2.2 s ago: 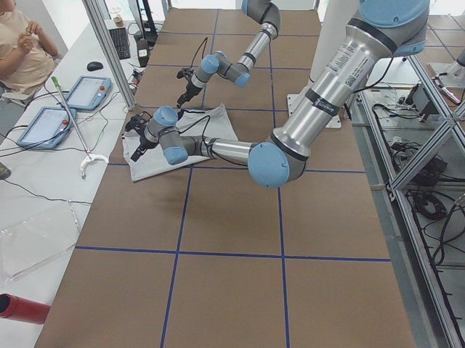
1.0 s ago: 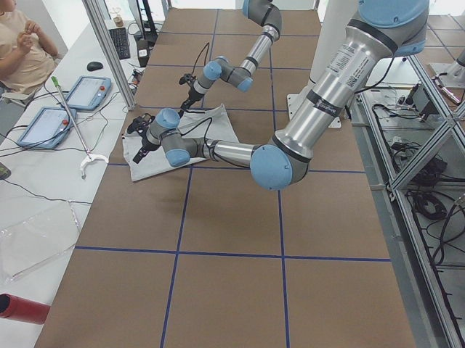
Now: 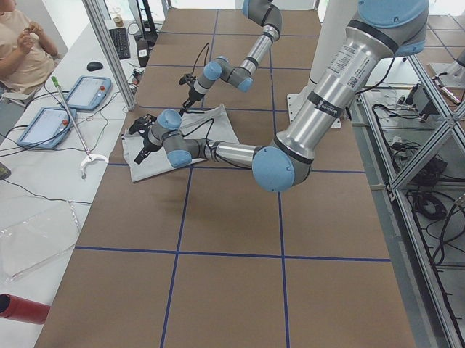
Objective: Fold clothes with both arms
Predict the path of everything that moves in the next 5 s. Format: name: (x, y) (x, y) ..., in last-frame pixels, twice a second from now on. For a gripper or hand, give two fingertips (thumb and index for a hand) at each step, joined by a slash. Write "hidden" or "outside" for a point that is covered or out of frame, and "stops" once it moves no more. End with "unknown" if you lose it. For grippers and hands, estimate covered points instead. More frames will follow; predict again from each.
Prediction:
light grey T-shirt with black trim: (179, 141) (189, 134) (200, 126) (210, 118) (211, 114) stops
human hand on the left: (25, 32)/(30, 30) (25, 33)/(31, 32) (26, 33)/(31, 34) (27, 34)/(32, 36) (8, 19)/(14, 18) (4, 17)/(8, 15) (2, 18)/(5, 15) (0, 20)/(2, 15) outside outside outside
robot's right gripper: (184, 111)/(184, 111) (189, 109)/(189, 109) (209, 102)/(209, 102) (228, 91)/(228, 91) (227, 87)/(227, 87) (224, 85)/(224, 85) (224, 89)/(226, 83) (234, 101)/(234, 90) (241, 104)/(239, 92) (241, 99)/(239, 87) (241, 87)/(239, 74)

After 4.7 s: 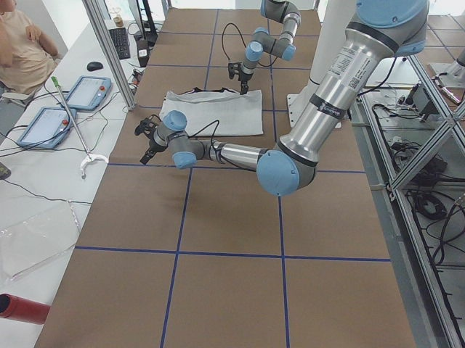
human hand on the left: outside outside (0, 14)/(1, 9) (0, 13)/(2, 9) (1, 12)/(3, 7) (2, 11)/(5, 6) (7, 15)/(10, 13) (13, 20)/(18, 23) (16, 23)/(23, 27) (17, 23)/(24, 26) (24, 29)/(31, 33)
human hand on the right: (27, 30)/(29, 38) (28, 32)/(31, 40) (29, 33)/(32, 41) (28, 30)/(29, 39) (25, 25)/(24, 33) (22, 20)/(18, 28) (22, 21)/(18, 28) (24, 25)/(20, 31) (24, 26)/(20, 31) (24, 24)/(19, 29) (27, 29)/(23, 34)
robot's left gripper: (144, 162)/(155, 149) (144, 162)/(155, 149) (151, 152)/(161, 138) (192, 142)/(198, 126) (230, 136)/(230, 118) (248, 133)/(245, 118) (256, 134)/(252, 120) (260, 135)/(256, 123) (261, 135)/(257, 124) (261, 135)/(257, 124) (259, 131)/(257, 127)
robot's right gripper: (242, 94)/(240, 81) (239, 85)/(237, 72) (233, 87)/(232, 77) (238, 82)/(241, 76) (247, 80)/(252, 77) (251, 79)/(257, 78) stops

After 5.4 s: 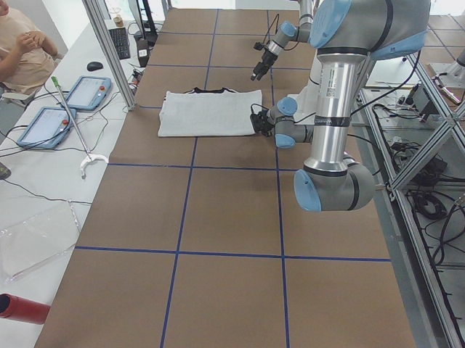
light grey T-shirt with black trim: (211, 113) (211, 113) (211, 113) (211, 113) (211, 113) (211, 113) (211, 113) (211, 113) (212, 112) (218, 109) (224, 108)
human hand on the left: (30, 36)/(37, 41) (39, 55)/(47, 57) (46, 68)/(53, 68) outside outside outside outside outside outside (49, 67)/(56, 66) (48, 62)/(55, 63)
human hand on the right: (31, 34)/(27, 39) (44, 51)/(41, 57) (52, 63)/(50, 68) outside outside outside outside outside (55, 60)/(53, 65) (54, 60)/(51, 65) (52, 60)/(48, 66)
robot's left gripper: (258, 131)/(257, 128) (257, 129)/(257, 128) (257, 128)/(257, 128) (257, 127)/(256, 127) (257, 128)/(256, 127) (257, 128)/(257, 127) (257, 128)/(256, 127) (257, 128)/(256, 127) (257, 127)/(257, 126) (260, 110)/(260, 109) (270, 87)/(270, 87)
robot's right gripper: (251, 80)/(257, 80) (251, 85)/(257, 85) (248, 92)/(256, 91) (249, 96)/(256, 95) (252, 98)/(259, 96) (254, 99)/(262, 97) (253, 98)/(260, 97) (249, 100)/(255, 100) (250, 99)/(251, 99) (253, 88)/(254, 88) (269, 66)/(270, 66)

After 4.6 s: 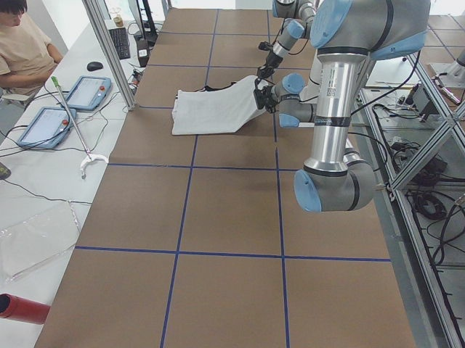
light grey T-shirt with black trim: (219, 108) (225, 108) (231, 107) (227, 108) stops
human hand on the left: (49, 67)/(56, 66) (48, 61)/(54, 63) (47, 56)/(53, 60) (47, 58)/(54, 62) (47, 58)/(54, 62) (47, 57)/(54, 61) (47, 56)/(54, 60) (48, 55)/(55, 59) (49, 55)/(57, 59) (50, 56)/(57, 61) (50, 59)/(57, 63)
robot's left gripper: (262, 105)/(261, 105) (271, 86)/(271, 86) (256, 89)/(256, 88) (226, 101)/(226, 101) (218, 116)/(218, 115) (213, 122)/(214, 114) (210, 123)/(212, 107) stops
robot's right gripper: (256, 85)/(257, 85) (269, 66)/(270, 66) (253, 74)/(254, 74) (231, 83)/(232, 83) (220, 92)/(221, 91) (214, 92)/(219, 89) (217, 92)/(225, 87) (223, 100)/(231, 93) (199, 95)/(208, 86) (181, 81)/(189, 72) (189, 87)/(197, 79)

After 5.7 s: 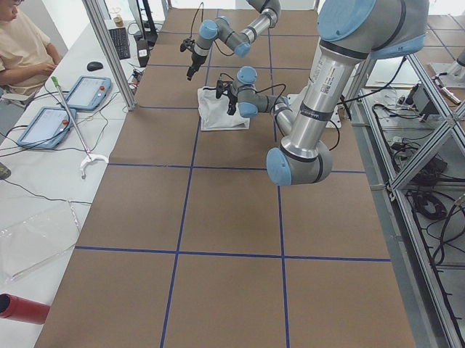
robot's left gripper: (228, 113)/(229, 98) (224, 111)/(225, 96) (207, 113)/(207, 98) (182, 122)/(182, 106) (185, 117)/(188, 101) (193, 124)/(201, 110) (186, 172)/(200, 156) (197, 215)/(207, 193) (210, 226)/(217, 203) (215, 232)/(222, 208) (221, 239)/(229, 215)
robot's right gripper: (190, 81)/(197, 72) (190, 74)/(195, 65) (191, 73)/(197, 65) (191, 74)/(197, 65) (194, 71)/(198, 62) (199, 43)/(200, 34) (212, 10)/(210, 3) (233, 7)/(232, 0) (238, 8)/(237, 1) stops

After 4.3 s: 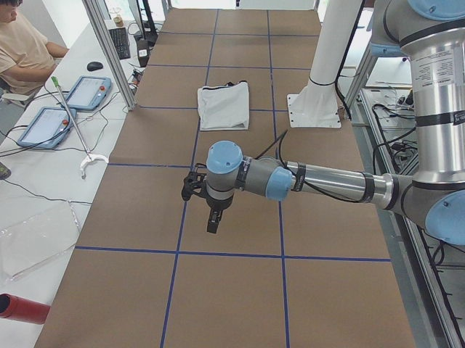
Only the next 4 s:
robot's left gripper: (214, 230)/(221, 207) (219, 235)/(225, 211) (222, 240)/(230, 215) (220, 234)/(228, 210) stops

